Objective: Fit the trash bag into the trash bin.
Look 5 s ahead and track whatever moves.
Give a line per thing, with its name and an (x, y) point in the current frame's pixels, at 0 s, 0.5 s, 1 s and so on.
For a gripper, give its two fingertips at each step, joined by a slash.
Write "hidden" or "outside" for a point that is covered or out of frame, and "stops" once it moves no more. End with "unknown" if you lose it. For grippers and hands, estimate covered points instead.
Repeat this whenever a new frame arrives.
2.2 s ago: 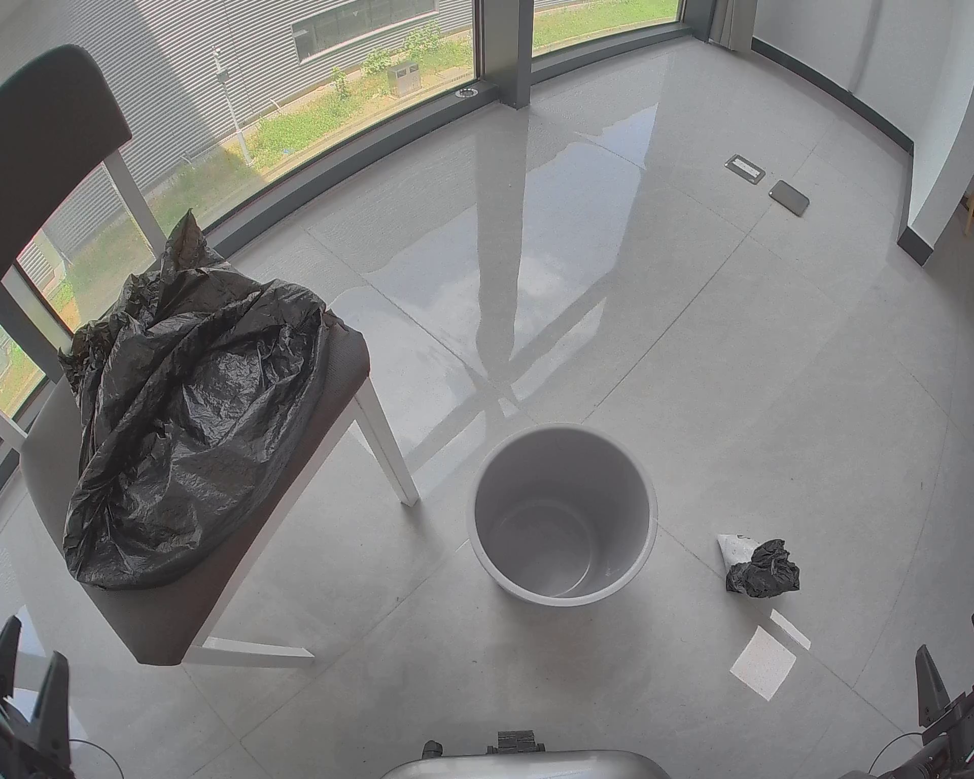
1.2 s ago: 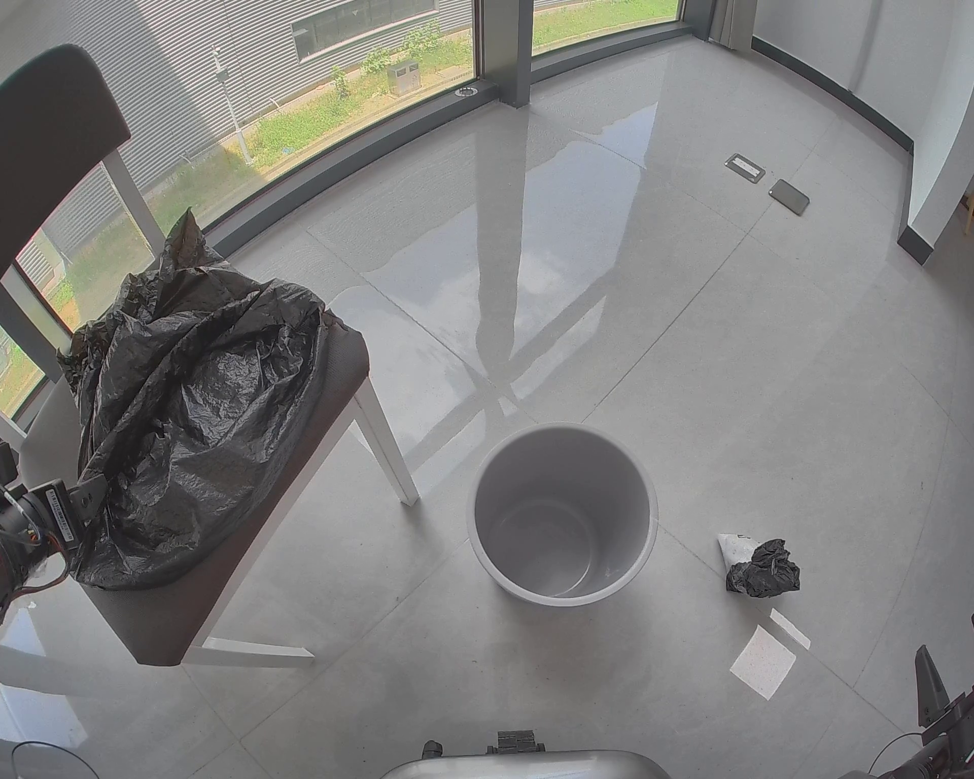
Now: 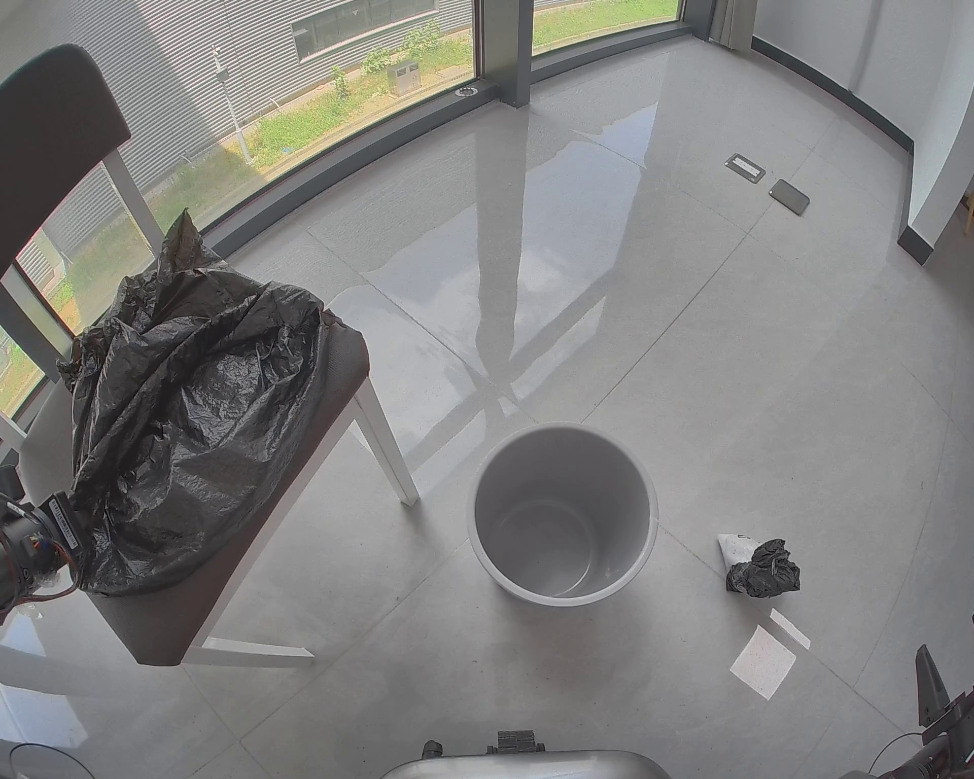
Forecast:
black plastic trash bag: (195, 417) (212, 399) (238, 357) (270, 265) (343, 195) (336, 179) (315, 172) (298, 168) (335, 221) (451, 364) (566, 507)
robot's left gripper: (84, 523)/(86, 521) (77, 490)/(80, 488) (91, 360)/(94, 358) (157, 129)/(160, 123) (230, 25)/(233, 17) outside outside outside outside (263, 76)/(266, 68) (422, 413)/(429, 415)
robot's right gripper: (924, 643)/outside (958, 613)/outside (950, 529)/outside (851, 469)/(892, 417) (738, 429)/(799, 381) (596, 372)/(676, 320) (505, 330)/(595, 279) (467, 273)/(559, 229) (500, 270)/(504, 268) (601, 372)/(604, 370) (725, 536)/(728, 533)

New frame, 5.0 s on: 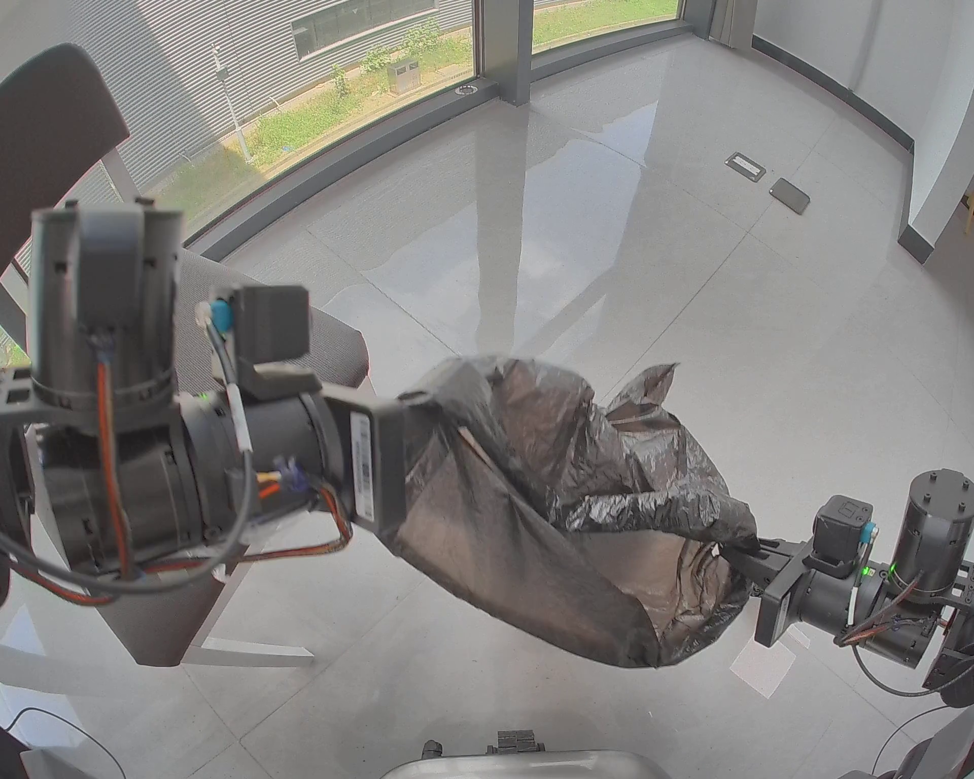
black plastic trash bag: (566, 507) (572, 556) (581, 575) (608, 577) (601, 560) (559, 531) (553, 537) (566, 557) (585, 559) (605, 569) (613, 557)
robot's left gripper: (422, 413)/(429, 415) (424, 487)/(430, 490) (523, 463)/(529, 465) (640, 436)/(647, 437) (615, 442)/(621, 443) (540, 396)/(547, 397) (596, 411)/(602, 412) (593, 404)/(599, 405) (589, 402)/(595, 402) (629, 431)/(634, 431) (585, 441)/(590, 440)
robot's right gripper: (725, 536)/(728, 533) (699, 584)/(702, 582) (699, 627)/(701, 624) (728, 611)/(731, 609) (723, 600)/(725, 598) (658, 614)/(660, 612) (633, 671)/(635, 669) (634, 651)/(637, 649) (667, 627)/(669, 625) (697, 625)/(700, 622) (713, 600)/(716, 598)

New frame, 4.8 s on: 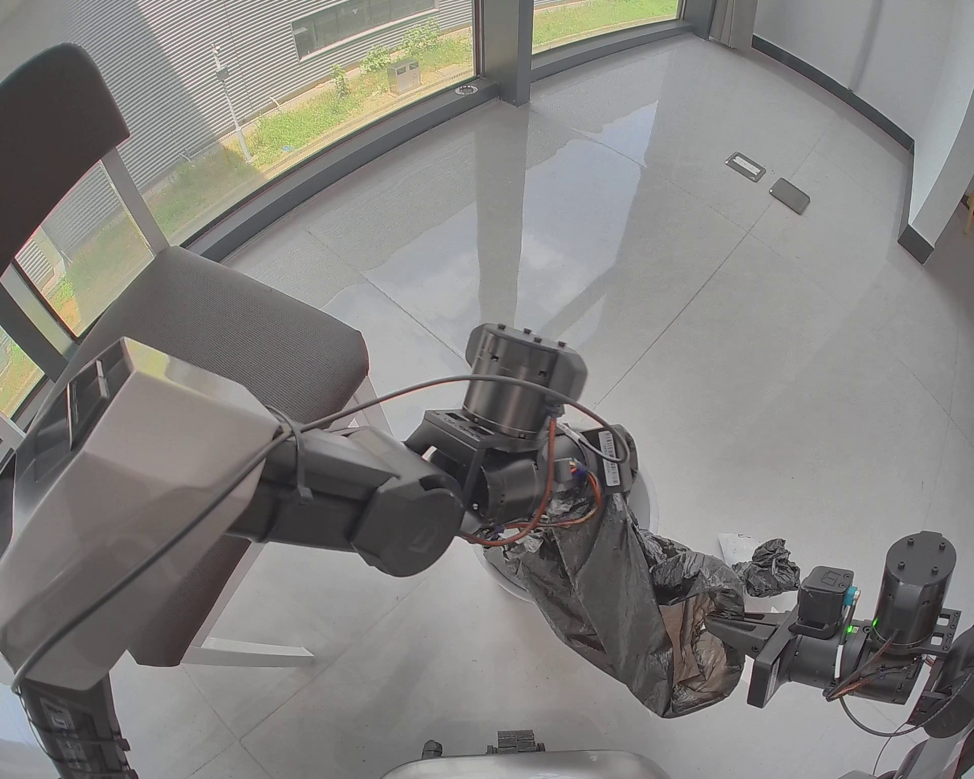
black plastic trash bag: (618, 583) (606, 517) (606, 496) (621, 488) (610, 490) (599, 475) (595, 468) (589, 466) (578, 473) (570, 484) (566, 490)
robot's left gripper: (610, 455)/(615, 455) (541, 403)/(545, 402) (485, 410)/(490, 410) (489, 411)/(493, 411) (468, 436)/(472, 436) (466, 409)/(470, 409) (485, 405)/(489, 405) (475, 407)/(479, 406) (463, 423)/(467, 423) (460, 467)/(464, 467) (443, 482)/(447, 482)
robot's right gripper: (711, 614)/(713, 612) (728, 538)/(731, 537) (740, 491)/(743, 490) (760, 457)/(763, 456) (745, 450)/(747, 449) (729, 436)/(731, 435) (723, 423)/(725, 422) (715, 430)/(754, 406) (723, 441)/(773, 406) (692, 470)/(744, 425) (691, 471)/(743, 425)

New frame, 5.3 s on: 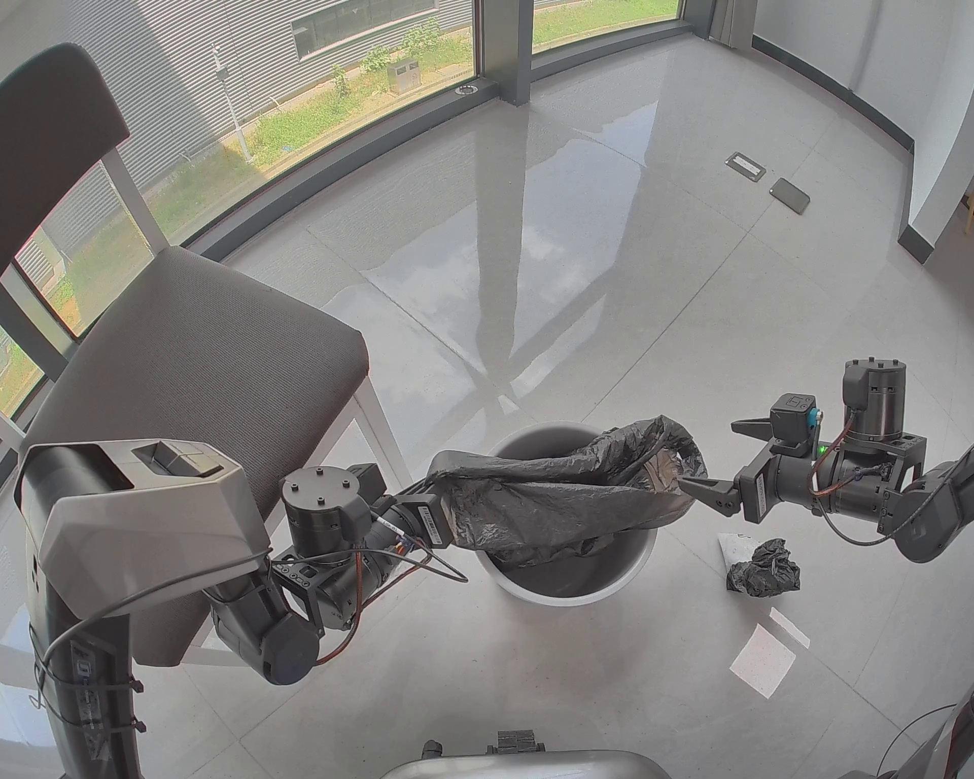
black plastic trash bag: (563, 493) (565, 493) (565, 493) (565, 494) (565, 494) (565, 495) (565, 509) (562, 528) stops
robot's left gripper: (436, 479)/(445, 479) (394, 473)/(466, 468) (384, 459)/(458, 453) (386, 453)/(461, 447) (390, 451)/(465, 446) (388, 452)/(463, 446) stops
robot's right gripper: (687, 473)/(739, 426) (671, 471)/(723, 425) (625, 491)/(673, 447) (596, 532)/(643, 481) (586, 537)/(632, 488) (599, 522)/(606, 514) (594, 549)/(596, 546) (579, 591)/(581, 588) (568, 600)/(570, 597) (587, 546)/(589, 543) (588, 533)/(607, 496)

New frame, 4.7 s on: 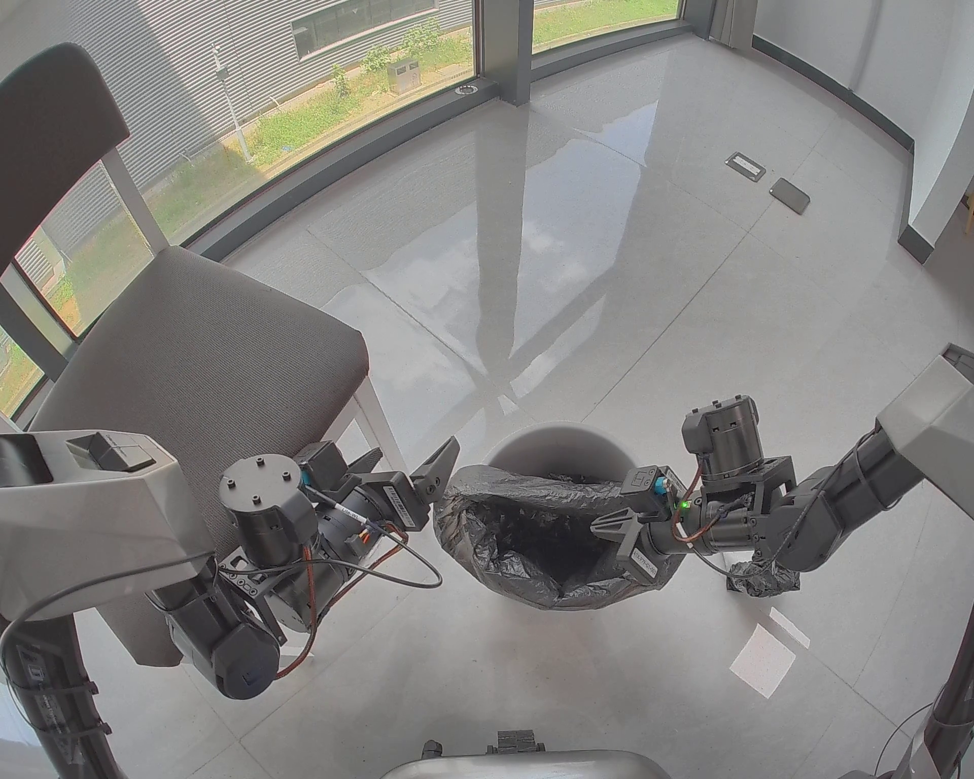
black plastic trash bag: (562, 536) (562, 536) (562, 536) (562, 536) (563, 534) (568, 525) (567, 506) (564, 504) (562, 514) stops
robot's left gripper: (382, 451)/(457, 445) (383, 453)/(458, 446) (383, 455)/(459, 448) (387, 456)/(464, 451) (387, 460)/(464, 455) (387, 463)/(465, 459) (386, 468)/(463, 465) (386, 473)/(463, 470) (381, 476)/(458, 473) (386, 467)/(471, 479) (404, 446)/(496, 482)
robot's right gripper: (600, 523)/(602, 520) (576, 542)/(611, 470) (563, 523)/(596, 454) (559, 531)/(590, 463) (575, 494)/(577, 491) (585, 451)/(587, 447) (590, 397)/(592, 394) (575, 401)/(596, 365) (601, 397)/(639, 338) (704, 435)/(749, 390) (758, 541)/(807, 503)

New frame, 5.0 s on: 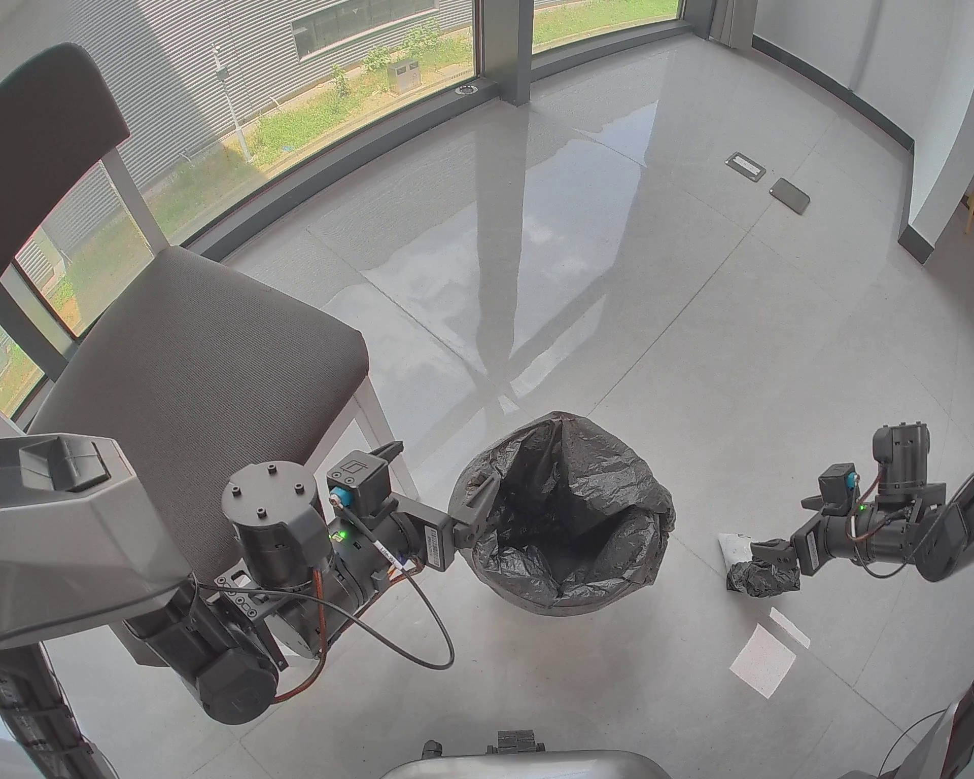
black plastic trash bag: (562, 514) (562, 514) (561, 514) (560, 513) (539, 491) (531, 482) stops
crumpled black and white trash: (758, 566) (758, 566) (758, 566) (757, 565) (743, 549) (737, 543) (737, 543) (735, 543) (733, 521) (729, 484) (724, 447)
robot's left gripper: (404, 446)/(496, 482) (406, 442)/(502, 481) (404, 441)/(501, 479) (413, 430)/(515, 471) (416, 430)/(518, 466) (419, 436)/(520, 471) (422, 440)/(522, 474) (424, 443)/(524, 478) (422, 442)/(521, 476) (421, 440)/(520, 472) (415, 438)/(514, 470)
robot's right gripper: (758, 541)/(807, 503) (785, 568)/(834, 533) (774, 633)/(822, 600) (770, 639)/(817, 607) (770, 638)/(817, 606) (759, 603)/(805, 572) (734, 553)/(780, 524) (727, 547)/(772, 519) (748, 537)/(753, 534) (757, 526)/(759, 525) (752, 431)/(755, 429)

